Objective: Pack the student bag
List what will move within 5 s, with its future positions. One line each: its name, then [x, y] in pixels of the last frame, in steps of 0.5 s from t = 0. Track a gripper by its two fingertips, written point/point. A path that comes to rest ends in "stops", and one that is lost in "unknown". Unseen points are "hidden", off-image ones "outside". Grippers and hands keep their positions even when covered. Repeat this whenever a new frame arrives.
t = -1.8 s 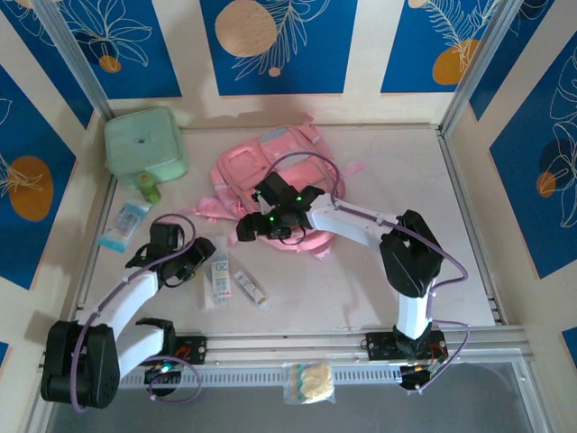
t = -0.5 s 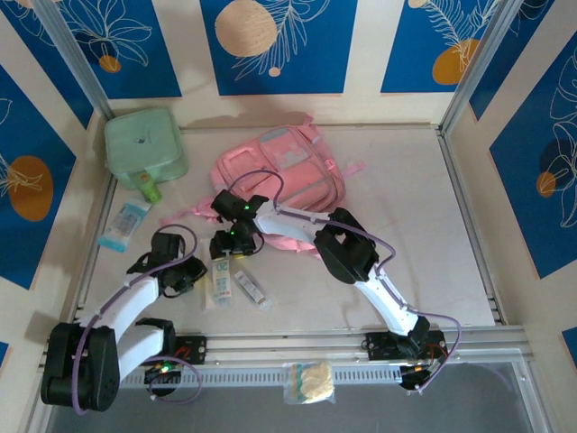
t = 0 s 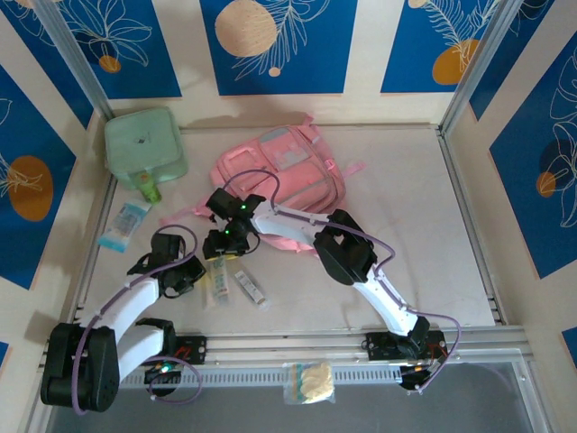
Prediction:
clear flat stationery packet: [215, 272] [213, 269] [230, 238] [272, 207] [321, 201] [349, 202] [352, 202] [340, 199] [317, 193] [294, 187] hidden
robot's left gripper: [200, 272]/[202, 271] [199, 272]/[200, 271] [187, 251]/[196, 245] [206, 228]/[223, 225] [261, 203]/[280, 216] [291, 201]/[304, 221] [301, 204]/[306, 211] [301, 198]/[302, 199] [294, 179]/[294, 180] [288, 168]/[288, 168] [287, 166]/[287, 166]
robot's right gripper: [211, 259]/[226, 257] [217, 257]/[217, 257] [226, 238]/[226, 238] [283, 199]/[283, 199] [334, 196]/[335, 196] [363, 198]/[363, 198] [364, 199]/[364, 199] [366, 198]/[366, 198] [341, 194]/[341, 194] [306, 183]/[306, 183] [299, 172]/[306, 180]

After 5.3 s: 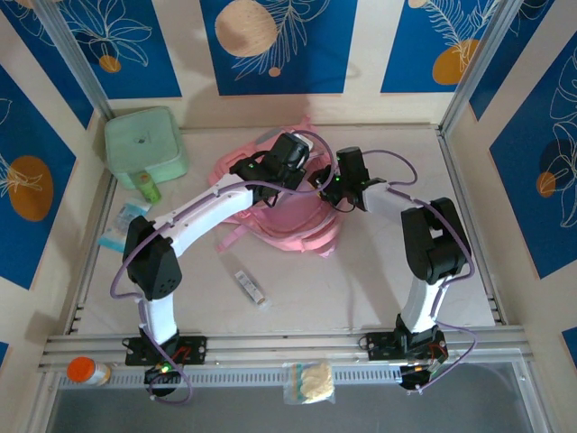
pink backpack: [279, 189] [277, 188] [275, 189] [275, 189] [275, 189] [275, 189] [275, 189] [276, 189] [280, 191] [288, 195] [289, 196]
robot's left gripper: [286, 166]/[287, 166] [284, 164]/[284, 164] [280, 162]/[280, 162] [286, 171]/[291, 173] [244, 187]/[259, 186] [225, 202]/[235, 194] [229, 200]/[237, 191] [235, 194]/[235, 194] [240, 198]/[241, 198] [252, 200]/[252, 200] [253, 199]/[253, 199]
robot's right gripper: [310, 182]/[314, 187] [286, 180]/[286, 180] [317, 177]/[317, 178] [336, 177]/[336, 177] [315, 200]/[315, 200] [301, 216]/[302, 216] [303, 218]/[304, 218] [306, 217]/[306, 218] [297, 210]/[304, 211] [263, 225]/[272, 223] [255, 216]/[264, 214]

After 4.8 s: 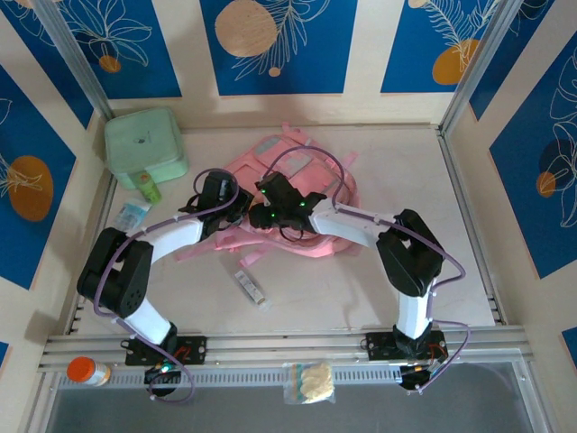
pink backpack: [289, 196] [289, 196] [289, 196] [289, 196] [289, 195] [288, 194] [287, 193] [286, 191] [281, 184] stops
robot's left gripper: [253, 199]/[253, 199] [253, 198]/[253, 198] [253, 198]/[253, 198] [253, 197]/[253, 196] [252, 193]/[252, 193] [250, 193]/[250, 193] [250, 193]/[250, 193] [247, 187]/[247, 187] [237, 171]/[237, 171] [231, 194]/[235, 186] [248, 206]/[252, 198]
robot's right gripper: [256, 216]/[265, 214] [256, 215]/[264, 213] [260, 214]/[266, 213] [264, 211]/[264, 211] [270, 212]/[270, 212] [264, 213]/[268, 213] [263, 214]/[266, 213] [268, 213]/[268, 212] [288, 224]/[288, 224] [287, 225]/[290, 224] [278, 221]/[290, 220]

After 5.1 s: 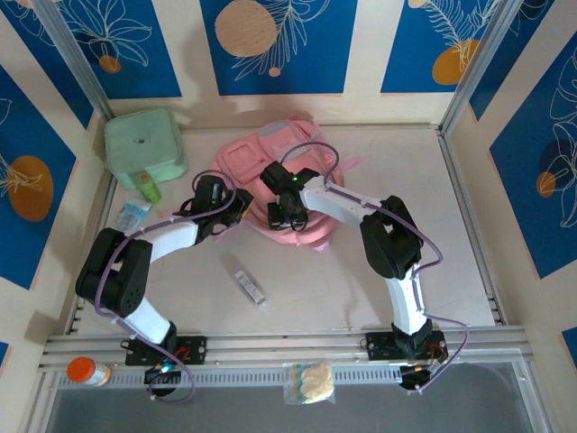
robot's left gripper: [247, 206]/[252, 199] [247, 207]/[252, 199] [260, 208]/[264, 199] [255, 213]/[261, 204] [255, 213]/[260, 206] [255, 213]/[260, 205] [253, 216]/[257, 209] [258, 215]/[262, 208] [263, 221]/[265, 213] [267, 212]/[267, 209] [266, 205]/[266, 204]
robot's right gripper: [278, 225]/[290, 224] [284, 228]/[284, 227] [287, 213]/[287, 213] [298, 207]/[301, 207] [287, 210]/[302, 214] [286, 196]/[301, 204] [281, 183]/[296, 192] [280, 178]/[294, 187] [282, 179]/[295, 188] [284, 179]/[297, 188] [286, 193]/[301, 197]

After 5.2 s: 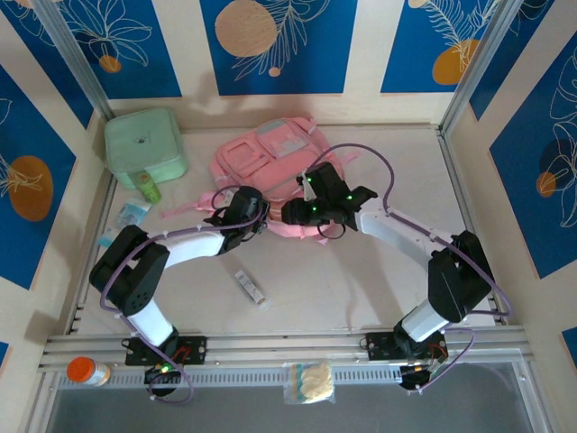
pink backpack: [277, 178] [277, 178] [277, 178] [275, 180] [289, 185] [303, 189] [311, 192] [305, 192] [298, 191] stops
robot's left gripper: [266, 205]/[266, 204] [267, 204]/[267, 204] [266, 203]/[266, 203] [251, 197]/[251, 197] [253, 176]/[253, 176] [251, 203]/[257, 193] [274, 213]/[277, 207] [256, 201]/[256, 201] [246, 195]/[246, 195] [234, 196]/[240, 186] [271, 223]/[277, 212]
robot's right gripper: [286, 215]/[299, 215] [282, 217]/[295, 215] [286, 217]/[287, 217] [303, 211]/[303, 211] [291, 215]/[291, 215] [287, 219]/[287, 219] [287, 220]/[288, 220] [309, 231]/[309, 231] [324, 219]/[324, 219] [314, 223]/[315, 223] [314, 226]/[315, 225]

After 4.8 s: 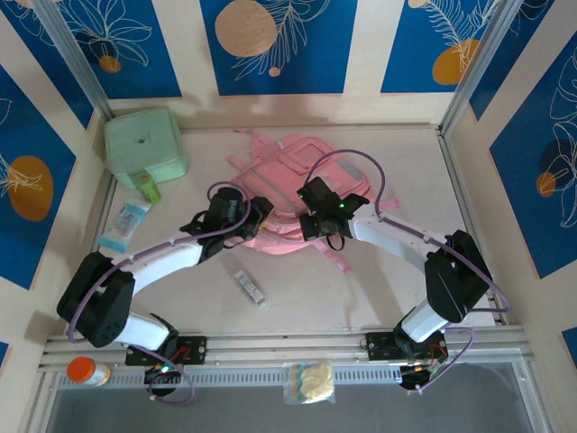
pink backpack: [298, 193] [298, 193] [298, 193] [296, 193] [292, 192] [294, 192] [293, 192] [292, 192] [289, 192] [286, 193] [283, 194]
robot's left gripper: [264, 216]/[271, 206] [272, 225]/[276, 216] [272, 225]/[272, 224] [265, 220]/[265, 220] [256, 217]/[257, 217] [258, 220]/[263, 215] [270, 221]/[279, 215] [274, 226]/[289, 219] [265, 226]/[289, 218] [258, 226]/[288, 216] [256, 222]/[286, 211]
robot's right gripper: [314, 225]/[314, 225] [315, 226]/[315, 226] [315, 226]/[315, 226] [324, 221]/[324, 221] [326, 219]/[332, 219] [308, 195]/[322, 199] [298, 202]/[310, 207] [302, 204]/[302, 204] [297, 202]/[297, 202] stops

